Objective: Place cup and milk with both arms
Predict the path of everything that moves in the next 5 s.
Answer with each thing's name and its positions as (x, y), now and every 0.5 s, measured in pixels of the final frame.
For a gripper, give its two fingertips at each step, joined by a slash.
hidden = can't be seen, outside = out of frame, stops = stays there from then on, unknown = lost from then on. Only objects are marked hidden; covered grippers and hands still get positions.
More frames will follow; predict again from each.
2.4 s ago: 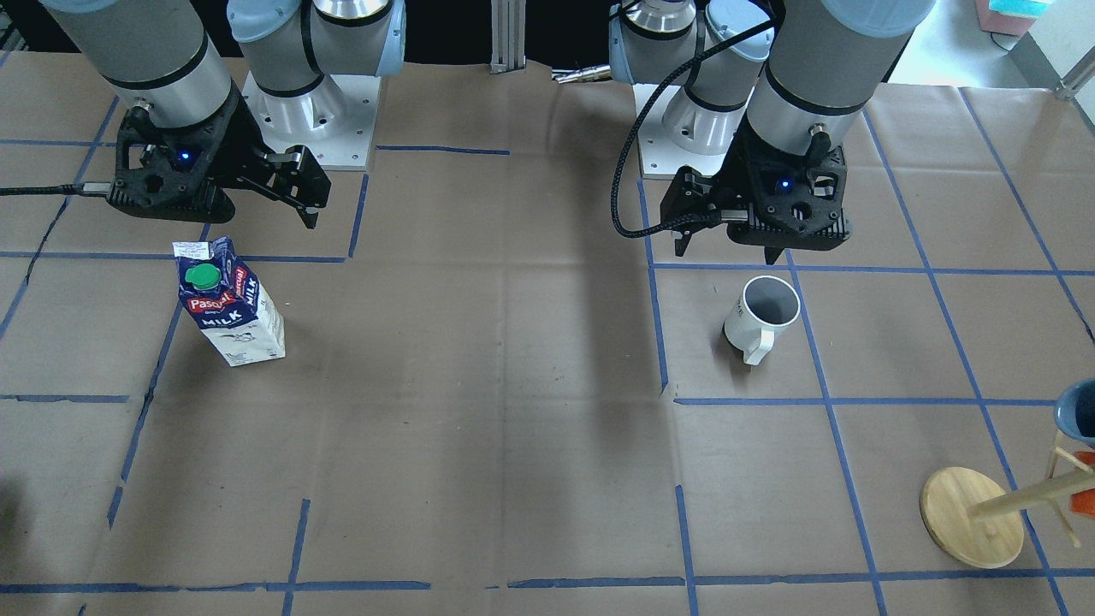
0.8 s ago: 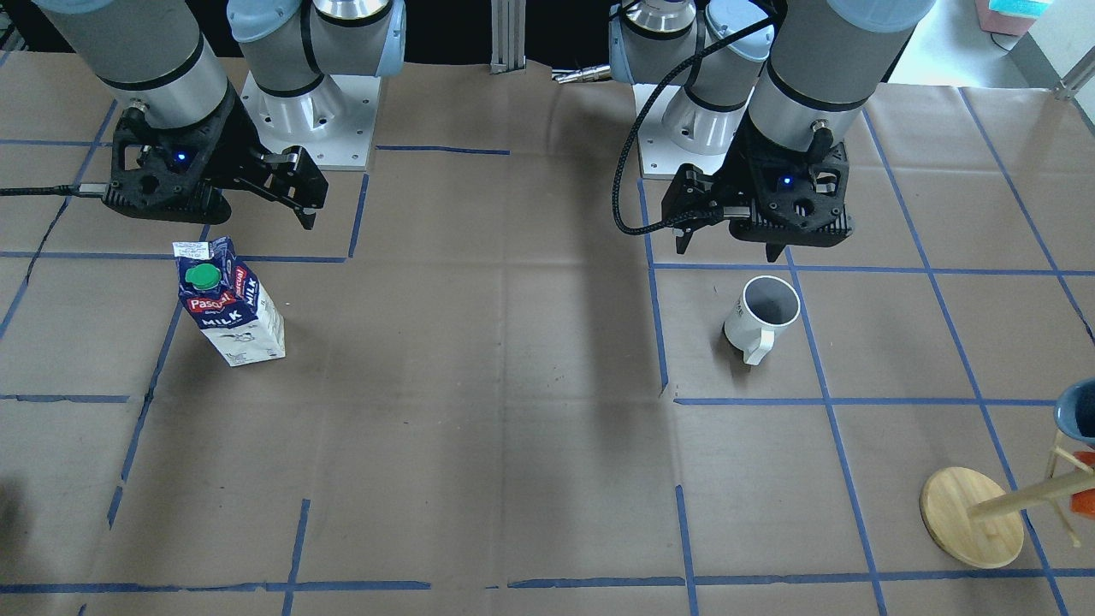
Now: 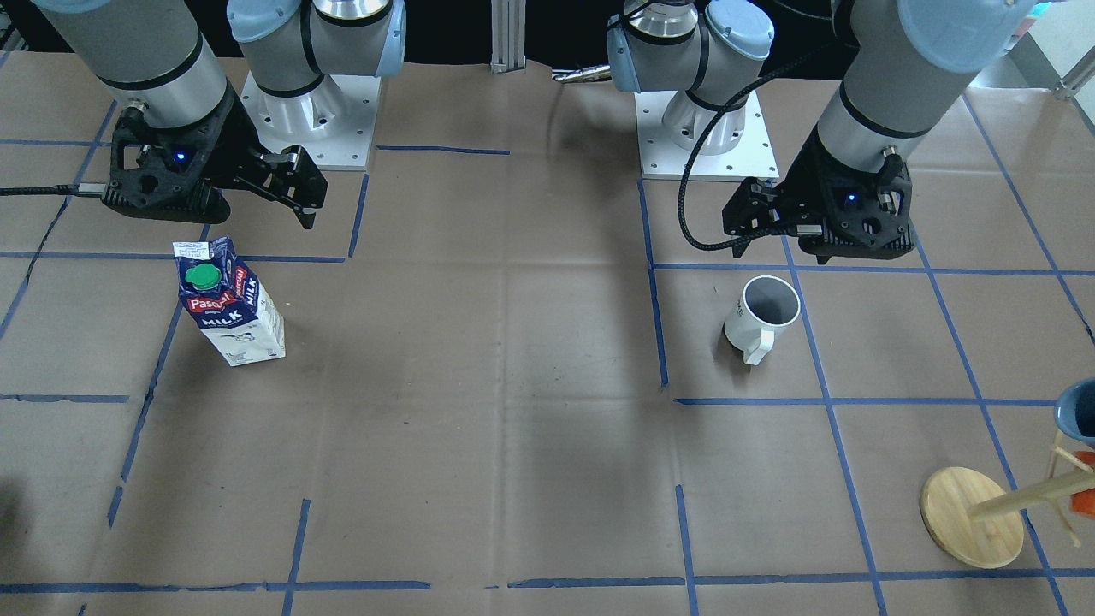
white mug: (761, 318) (761, 318) (761, 318) (761, 319) (759, 326) (749, 345) (708, 408) (650, 436) (592, 465) (534, 493) (537, 495)
robot's left gripper: (815, 256)/(739, 251) (837, 295)/(773, 288) (828, 302)/(769, 295) (817, 316)/(762, 309) (794, 317)/(772, 316) (793, 331)/(790, 331) (736, 409)/(733, 409) (613, 496)/(611, 495) (571, 499)/(569, 498) (570, 495)/(568, 495) (588, 496)/(552, 489)
robot's right gripper: (308, 223)/(225, 216) (309, 223)/(226, 216) (309, 223)/(226, 216) (309, 223)/(226, 216) (309, 223)/(226, 216) (309, 223)/(226, 215) (311, 224)/(229, 217) (310, 228)/(229, 221) (291, 231)/(209, 224) (282, 231)/(200, 225) (279, 233)/(196, 228)

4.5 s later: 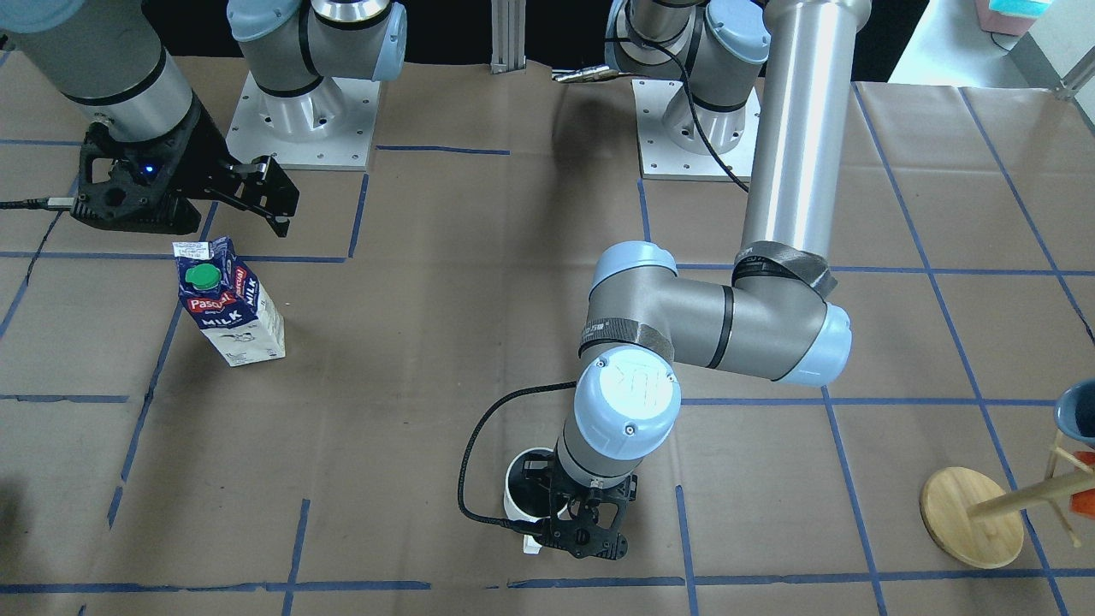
blue and white milk carton with green cap: (231, 305) (231, 305) (231, 305) (231, 305) (231, 305) (231, 305) (231, 305) (231, 305) (220, 308) (209, 312) (198, 316)
robot's left gripper: (570, 495)/(568, 495) (588, 496)/(552, 489) (628, 443)/(552, 429) (713, 261)/(625, 248) (742, 187)/(657, 180) (739, 177)/(663, 172) (746, 192)/(670, 188) stops
robot's right gripper: (282, 231)/(200, 225) (279, 233)/(196, 228) (227, 236)/(142, 235) (190, 241)/(104, 243) (202, 270)/(120, 271) (218, 282)/(139, 284) (241, 277)/(166, 284) (258, 271)/(187, 282) (251, 273)/(182, 282) (230, 284)/(188, 288) (198, 288)/(163, 291)

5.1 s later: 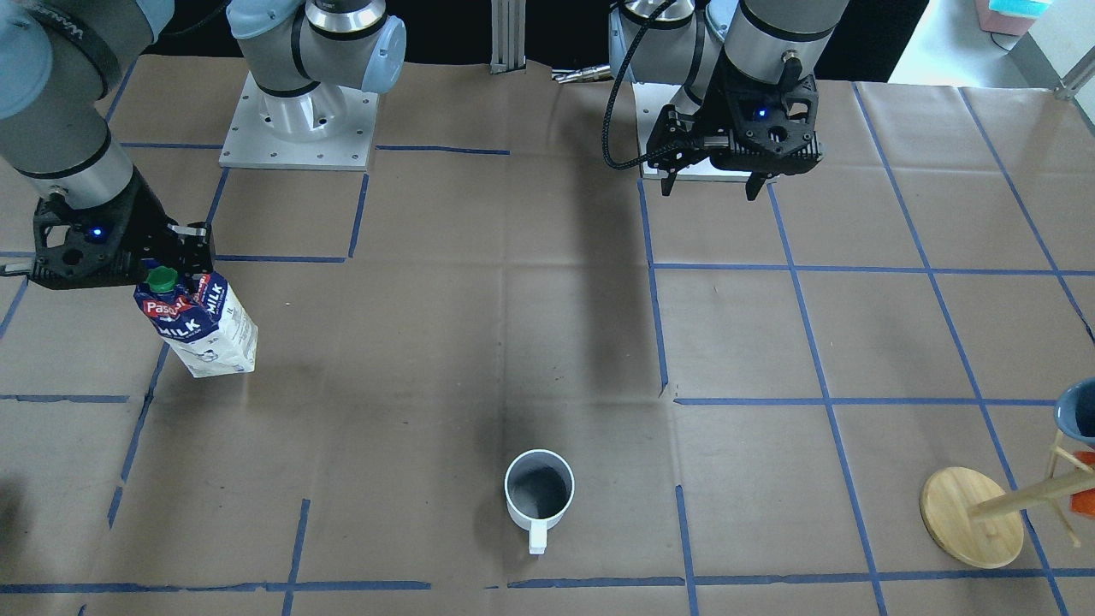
blue and white milk carton with green cap: (197, 317) (207, 322) (230, 338) (310, 397) (419, 479) (451, 493) (462, 490) (472, 486) stops
robot's right gripper: (195, 287)/(159, 289) (174, 281)/(136, 281) (238, 312)/(197, 311) (344, 416)/(302, 416) (439, 471)/(400, 471) (475, 475)/(439, 475) (489, 480)/(441, 478) (486, 477)/(401, 473) (413, 410)/(320, 417) (336, 327)/(241, 330) (297, 250)/(204, 247)

